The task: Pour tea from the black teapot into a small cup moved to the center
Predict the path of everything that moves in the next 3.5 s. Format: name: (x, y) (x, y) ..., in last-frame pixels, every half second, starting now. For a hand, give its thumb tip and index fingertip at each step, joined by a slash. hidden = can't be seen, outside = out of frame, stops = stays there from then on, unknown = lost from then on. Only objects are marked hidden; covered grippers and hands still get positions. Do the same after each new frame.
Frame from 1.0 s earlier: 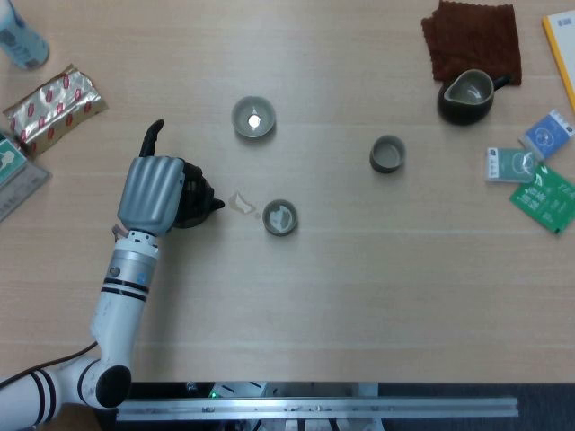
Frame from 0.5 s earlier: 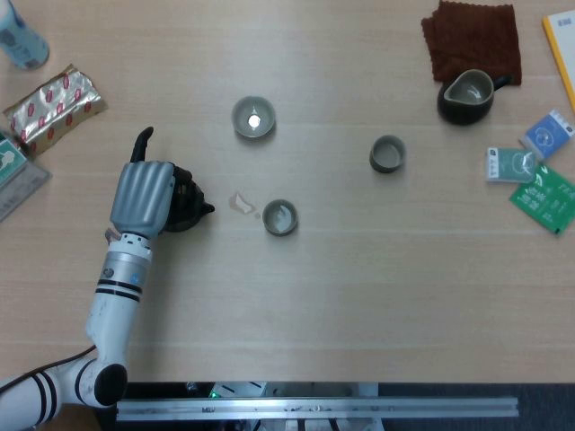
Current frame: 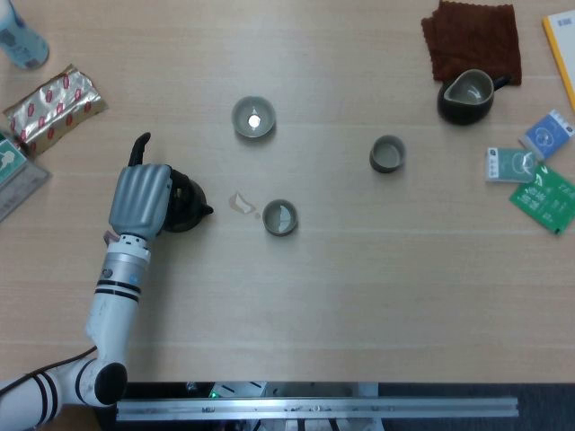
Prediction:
five-fingered robot hand: (190, 192)/(187, 182) (185, 190)/(182, 181) (187, 190)/(183, 181) (199, 193)/(192, 172) (194, 207)/(195, 154) (149, 226)/(160, 159) (95, 240)/(100, 182) (58, 249)/(56, 196)

